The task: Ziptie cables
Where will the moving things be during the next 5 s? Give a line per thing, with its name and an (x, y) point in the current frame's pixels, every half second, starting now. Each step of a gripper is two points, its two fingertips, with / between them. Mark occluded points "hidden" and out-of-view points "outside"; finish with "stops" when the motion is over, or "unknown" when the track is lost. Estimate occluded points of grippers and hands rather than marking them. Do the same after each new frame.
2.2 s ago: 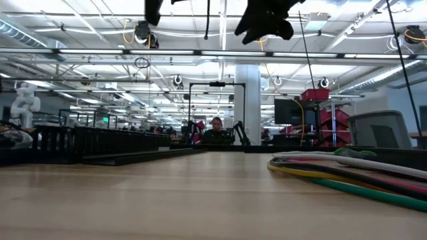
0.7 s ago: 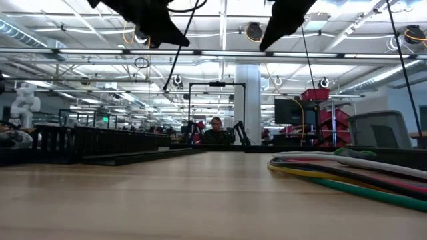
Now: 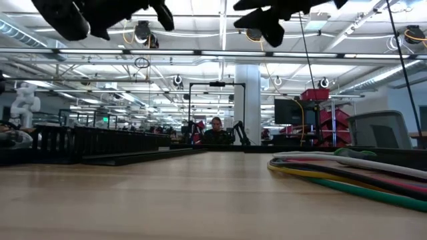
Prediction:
robot's right gripper: (233, 8)/(233, 24) outside outside outside outside outside outside outside outside outside outside

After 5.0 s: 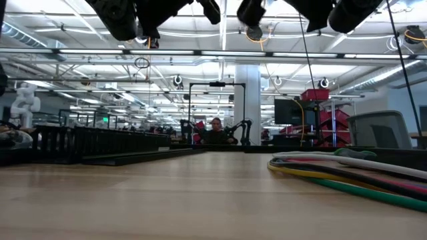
black zip tie: hidden hidden hidden hidden hidden hidden hidden hidden (213, 18) (217, 13) (223, 6)
robot's right gripper: outside outside outside outside outside outside outside outside (212, 17)/(212, 17) (212, 10)/(212, 10) outside

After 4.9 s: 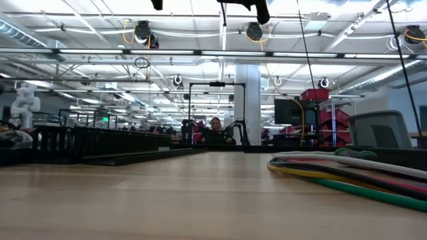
black zip tie: (222, 5) (228, 11) (219, 11) (217, 8) (216, 7) hidden hidden hidden hidden (229, 12) (223, 8)
robot's left gripper: outside (188, 10)/(193, 6) (209, 24)/(216, 21) (215, 22)/(223, 20) (209, 29)/(218, 29) (209, 26)/(218, 25) (216, 24)/(217, 24) (216, 24)/(217, 24) (215, 26)/(216, 26) (212, 42)/(213, 42) (203, 46)/(203, 46)
robot's right gripper: outside (228, 11)/(228, 11) (218, 7)/(218, 7) (217, 5)/(217, 5) (216, 1)/(216, 1) (216, 0)/(216, 0) (216, 0)/(216, 0) outside outside outside outside

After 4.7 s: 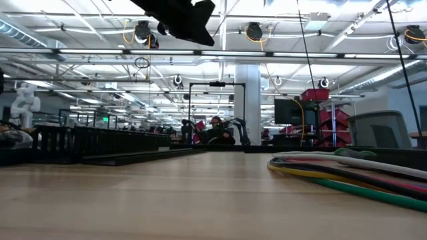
black zip tie: (229, 12) (219, 5) hidden hidden hidden hidden hidden hidden hidden (228, 7) (236, 5)
robot's left gripper: (213, 44)/(214, 44) (201, 33)/(201, 32) outside outside outside outside outside outside (191, 3)/outside outside (203, 2)/outside
robot's right gripper: outside outside outside outside outside outside outside outside outside (228, 8)/(228, 8) (238, 13)/(238, 13)

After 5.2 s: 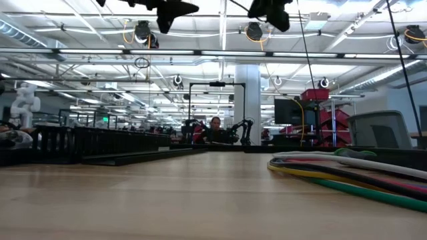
black zip tie: (239, 5) (221, 8) (212, 5) (218, 3) (221, 3) (223, 3) (222, 10) (205, 19) (192, 21) stops
robot's left gripper: (197, 9)/outside outside (213, 9)/outside (218, 6)/outside outside outside (217, 20)/(217, 20) (212, 20)/(212, 20) outside (209, 5)/(209, 5) (206, 5)/(206, 5)
robot's right gripper: (251, 16)/(251, 16) (248, 28)/(248, 28) (225, 18)/(224, 18) (223, 13)/(223, 13) (223, 14)/(223, 14) (223, 9)/(224, 7) (224, 6)/outside outside outside outside outside

